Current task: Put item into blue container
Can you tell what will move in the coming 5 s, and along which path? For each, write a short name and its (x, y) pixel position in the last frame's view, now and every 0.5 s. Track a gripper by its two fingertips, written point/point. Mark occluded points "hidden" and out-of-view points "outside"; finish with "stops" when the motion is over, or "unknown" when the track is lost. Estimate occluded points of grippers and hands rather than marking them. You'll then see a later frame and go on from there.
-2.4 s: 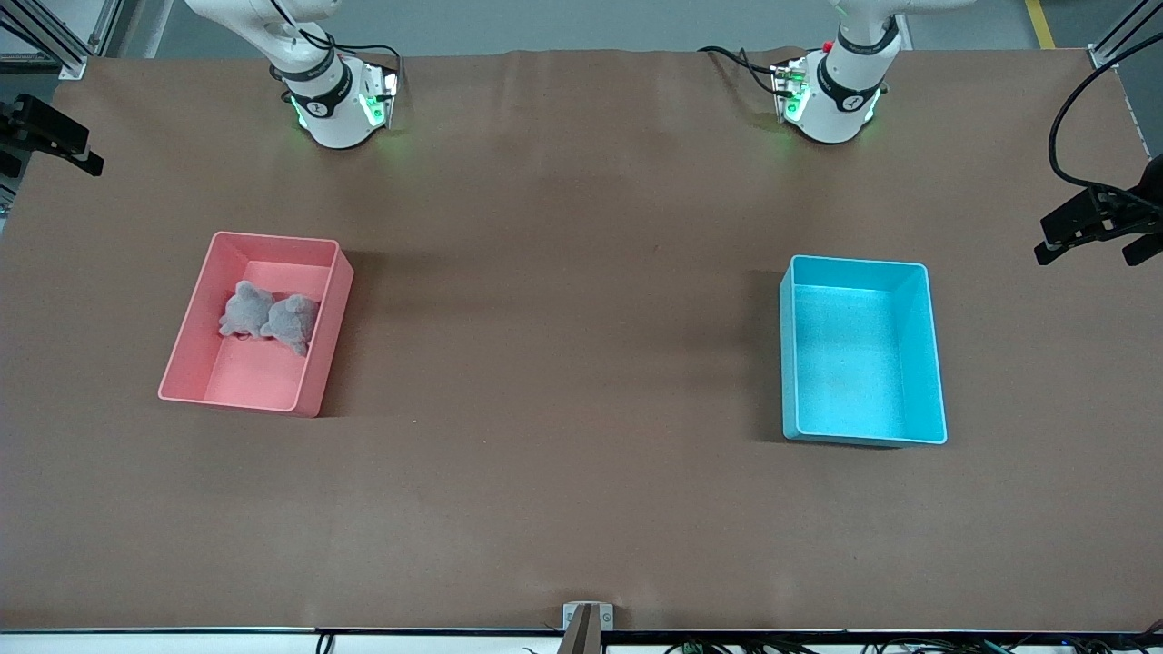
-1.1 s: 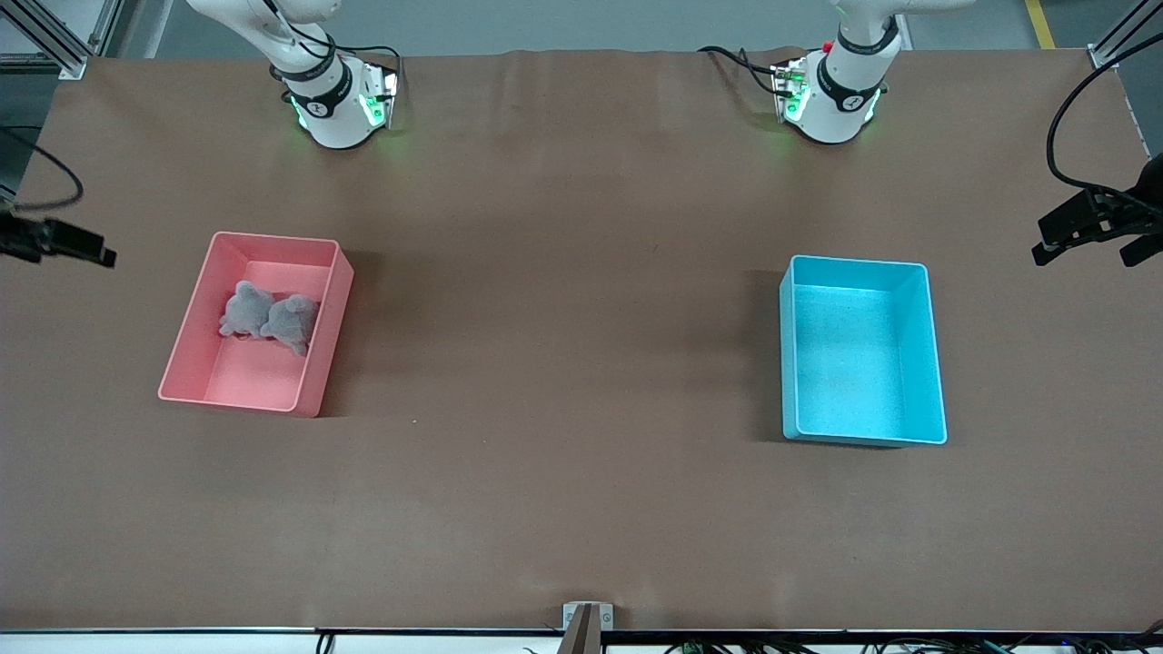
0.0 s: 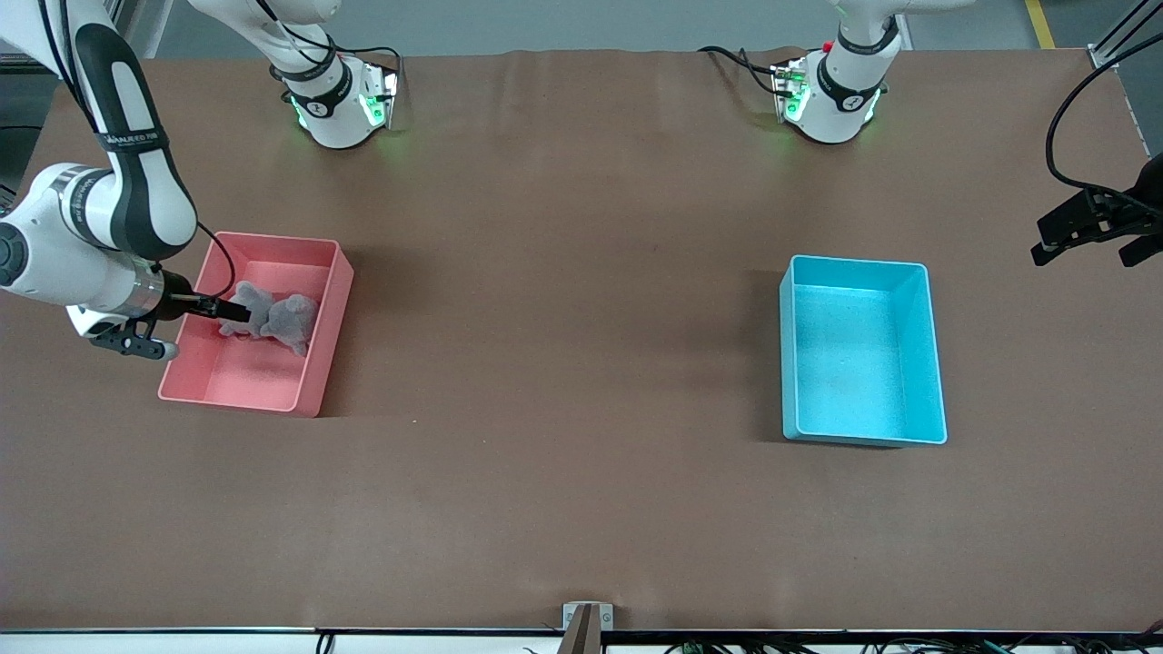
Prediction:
grey plush toy: (245, 311) (245, 311) (245, 311) (245, 311) (245, 310) (240, 308) (231, 310) (293, 317) (412, 324) (473, 329) (522, 333)
robot's left gripper: (1039, 259)/(1120, 260) (1039, 259)/(1120, 260) (1038, 259)/(1120, 260) (1038, 259)/(1120, 260) (1038, 259)/(1120, 260) (1038, 259)/(1120, 260) (1039, 259)/(1120, 260) (1039, 259)/(1121, 260) (1031, 261)/(1112, 262) (992, 278)/(1069, 281) (973, 269)/(1047, 274)
robot's right gripper: (199, 307)/(243, 316) (210, 296)/(251, 313) (220, 295)/(260, 314) (233, 295)/(271, 315) (247, 299)/(269, 311) (250, 301)/(259, 305) (230, 304)/(239, 309) (289, 312)/(297, 318) (410, 319)/(417, 328) (516, 324)/(521, 332) (547, 324)/(551, 332)

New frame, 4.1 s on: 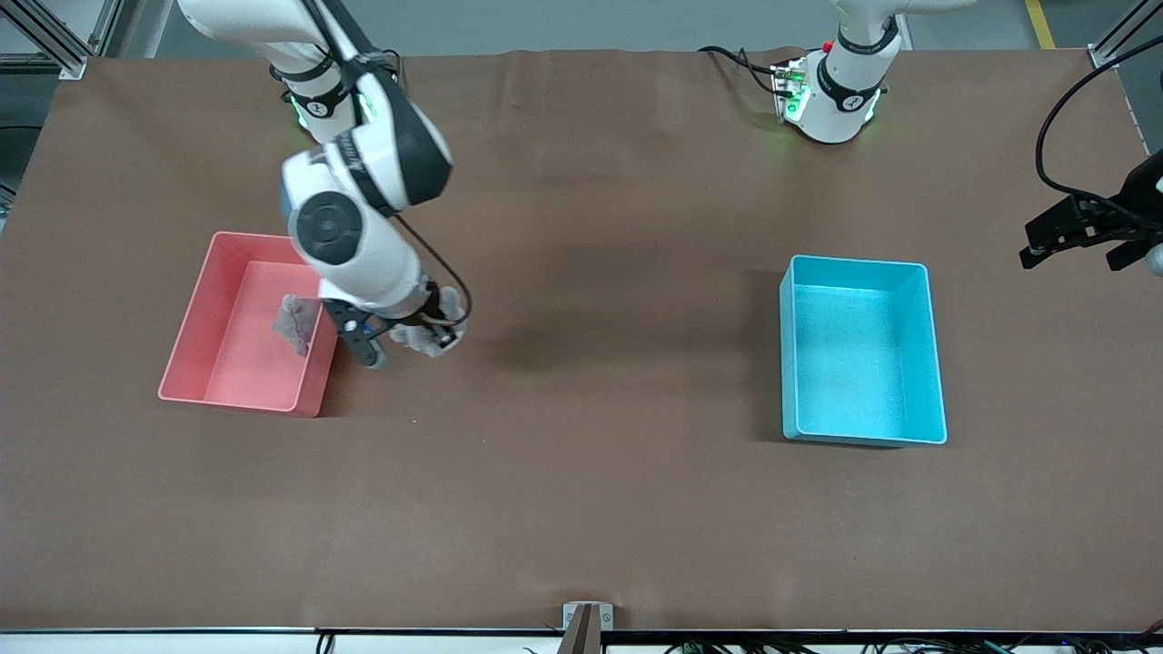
grey plush toy: (433, 325) (481, 330) (530, 334) (550, 338) stops
robot's left gripper: (1027, 262)/(1108, 263) (987, 275)/(1063, 279) (971, 271)/(1045, 275) (963, 274)/(1036, 279) (961, 273)/(1033, 278) (880, 270)/(945, 273) (684, 308)/(743, 303) (598, 327)/(651, 320) (558, 335)/(610, 330) (533, 338)/(581, 335) (534, 342)/(580, 339)
robot's right gripper: (433, 320)/(439, 328) (525, 324)/(530, 332) (551, 325)/(555, 333) (558, 326)/(565, 341) (524, 321)/(546, 362) (406, 321)/(443, 359) (271, 308)/(312, 338) (233, 300)/(270, 324) (253, 303)/(288, 326) (268, 304)/(302, 327) (280, 300)/(313, 324)

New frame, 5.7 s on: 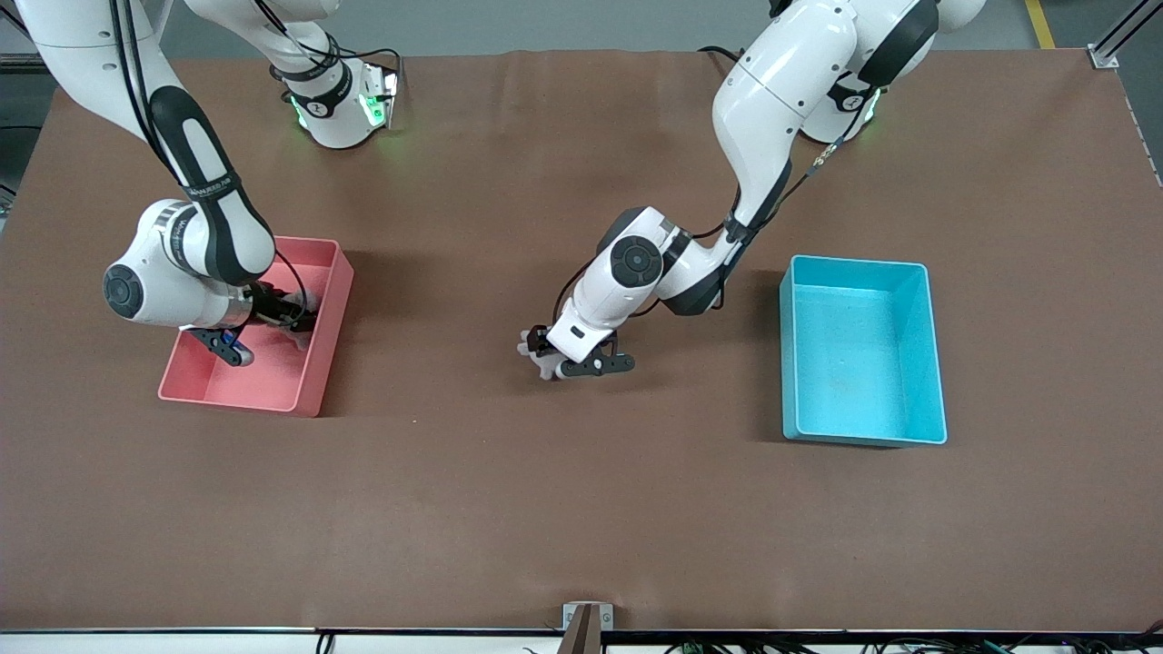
grey plush toy: (549, 347) (566, 346) (583, 346) (648, 344) (779, 343) (854, 343) (864, 347) (875, 350) (875, 355) (874, 360) hidden
grey plush toy: (296, 322) (291, 329) (285, 337) (329, 341) (439, 340) (503, 341) (515, 343) (527, 345) stops
robot's left gripper: (538, 352)/(578, 349) (546, 354)/(564, 352) (554, 355)/(566, 354) (657, 342)/(670, 343) (809, 345)/(823, 349) (878, 340)/(890, 345) (891, 342)/(903, 346) (875, 353)/(887, 358) (868, 356)/(889, 365) (871, 354)/(923, 375) (817, 340)/(874, 352)
robot's right gripper: (294, 298)/(319, 316) (296, 309)/(307, 317) (246, 327)/(256, 333) (348, 326)/(359, 335) (464, 323)/(472, 334) (525, 325)/(532, 335) (547, 328)/(555, 341) (537, 315)/(560, 353) (519, 323)/(545, 362) (391, 330)/(436, 360) (230, 339)/(288, 352)

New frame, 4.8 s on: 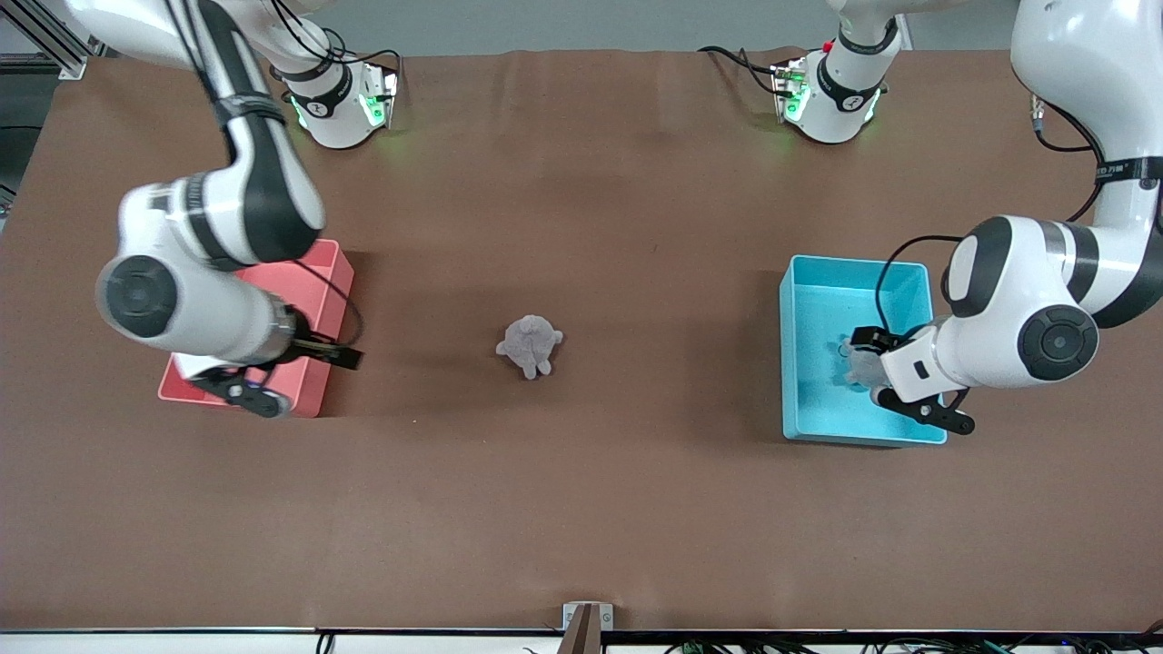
grey plush toy: (529, 345) (529, 345) (529, 345) (529, 345) (529, 345) (528, 343) (527, 341) (563, 339) (620, 338) (729, 345) (817, 357)
robot's left gripper: (862, 346)/(916, 365) (743, 326)/(801, 327) (594, 320)/(646, 310) (529, 332)/(574, 319) (514, 346)/(553, 326) (513, 344)/(550, 322) (512, 332)/(536, 318) (524, 334)/(535, 329) (592, 317)/(604, 315) (746, 328)/(759, 329) (827, 341)/(841, 344)
robot's right gripper: (301, 336)/(353, 357) (158, 331)/(219, 340) (84, 317)/(147, 327) (83, 321)/(148, 330) (93, 327)/(160, 333) (82, 319)/(148, 327) (83, 316)/(149, 324) (88, 309)/(153, 317) (48, 255)/(118, 263) (39, 215)/(110, 224) (33, 191)/(104, 199)

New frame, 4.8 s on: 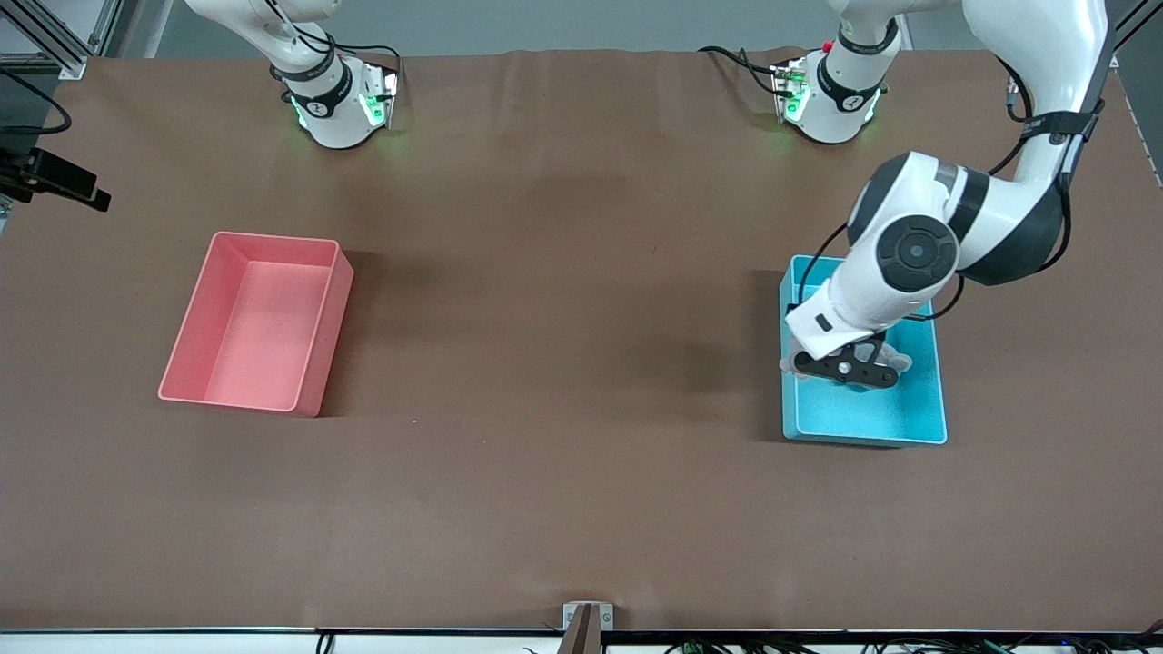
grey plush toy: (812, 354) (828, 364) (834, 371) (834, 377) (838, 384) stops
robot's left gripper: (811, 335)/(825, 337) (844, 346)/(857, 350) (830, 351)/(842, 355) (824, 351)/(840, 356) (824, 353)/(853, 363) (845, 338)/(900, 353) (868, 300)/(934, 311) (912, 248)/(984, 253) (984, 246)/(1061, 245) (1048, 240)/(1132, 240) (1051, 250)/(1136, 251)
robot's right gripper: (34, 196)/(105, 204) (28, 181)/(99, 189) (20, 172)/(94, 180) (9, 166)/(84, 173) (0, 140)/(78, 147) (1, 144)/(79, 150) outside/(76, 162) outside/(73, 166) outside/(78, 165) stops

